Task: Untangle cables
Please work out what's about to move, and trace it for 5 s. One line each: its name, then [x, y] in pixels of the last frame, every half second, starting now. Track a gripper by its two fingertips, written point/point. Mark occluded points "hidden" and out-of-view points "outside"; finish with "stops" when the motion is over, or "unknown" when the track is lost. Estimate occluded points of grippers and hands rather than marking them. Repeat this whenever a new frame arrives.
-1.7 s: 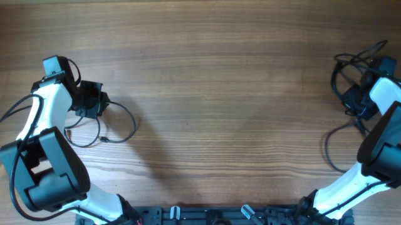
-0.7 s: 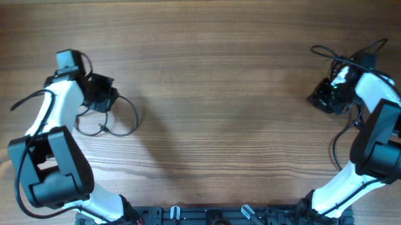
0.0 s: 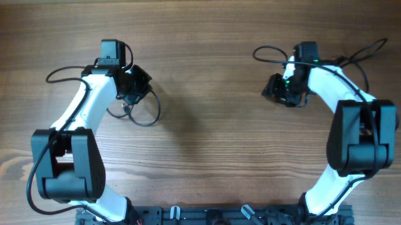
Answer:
short black cable: [135, 108] [149, 106] [160, 105] [161, 105] [161, 105] [161, 105] [162, 105] [163, 107] [167, 114] stops
robot's left gripper: [151, 88]/[152, 88] [164, 90]/[165, 90] [158, 97]/[172, 84] [152, 91]/[157, 87] [160, 112]/[164, 108] [176, 116]/[176, 115] [146, 88]/[149, 85] [151, 110]/[155, 107] [173, 115]/[176, 112] [181, 117]/[184, 114] [182, 117]/[185, 113]
robot's right gripper: [261, 95]/[275, 101] [234, 99]/[248, 104] [204, 98]/[217, 103] [186, 102]/[201, 104] [188, 100]/[204, 103] [193, 98]/[210, 102] [193, 97]/[210, 101] [183, 107]/[200, 113] [178, 114]/[192, 123] [176, 115]/[189, 123] [173, 113]/[183, 119]

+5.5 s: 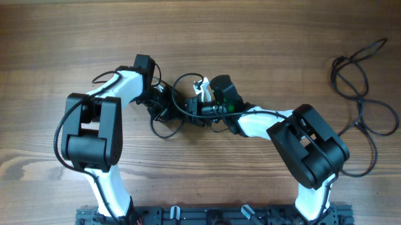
short black cable: [168, 114] [168, 112] [169, 109] [171, 107] [172, 104] [187, 99] [230, 97] [296, 102] [331, 113] [349, 115] [350, 114]
long black cable: [362, 105] [362, 105] [362, 105] [362, 105] [362, 105] [362, 105] [362, 105] [364, 105] [369, 107] [376, 111] [378, 113]
robot's left gripper: [181, 117]/[185, 112] [181, 117]/[186, 112] [181, 118]/[187, 111] [175, 114]/[180, 107] [135, 109]/[153, 88] [127, 98]/[131, 94] [124, 99]/[130, 93] stops
robot's right gripper: [173, 113]/[179, 116] [176, 114]/[177, 115] [177, 114]/[178, 115] [184, 113]/[185, 114] [185, 112]/[186, 112] [192, 112]/[193, 113] [228, 81]/[229, 81] [284, 89]/[284, 90] [328, 104]/[328, 104] [349, 110]/[353, 115] [353, 87]/[370, 113]

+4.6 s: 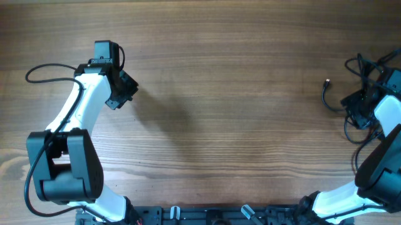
robot's left gripper: [124, 99]/[131, 92] [123, 100]/[131, 92] [121, 102]/[133, 90] [119, 101]/[136, 85] [127, 95]/[152, 81] stops
robot's right gripper: [345, 104]/[355, 120] [356, 81]/[372, 108] [317, 85]/[336, 106] [278, 95]/[301, 107] [270, 97]/[296, 102] stops

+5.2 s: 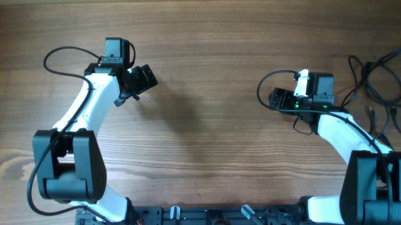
robot's right gripper: [270, 97]/[296, 102] [283, 75]/[312, 78] [294, 77]/[328, 77] [285, 91]/[316, 94] [282, 114]/[312, 116] [288, 116]/[321, 114] [289, 116]/[322, 113] [303, 112]/[343, 104] [287, 115]/[319, 112] [286, 116]/[318, 113] [287, 116]/[323, 112]

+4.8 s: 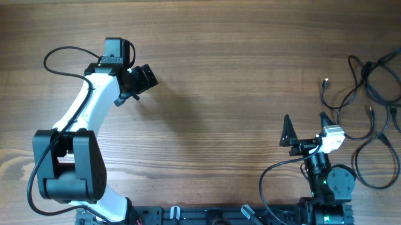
robot's left gripper: [128, 95]/[153, 81] [128, 95]/[153, 81] [128, 95]/[153, 81] [128, 95]/[153, 81] [128, 95]/[153, 81] [122, 84]/[148, 69] [116, 84]/[144, 69] [120, 80]/[148, 68] [135, 67]/[163, 63] [137, 106]/[164, 103] [135, 132]/[162, 131]

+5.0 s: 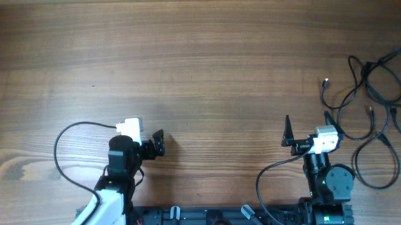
robot's left gripper: [135, 132]/[162, 131] [133, 138]/[160, 137] [122, 120]/[153, 124] [119, 116]/[153, 124] stops

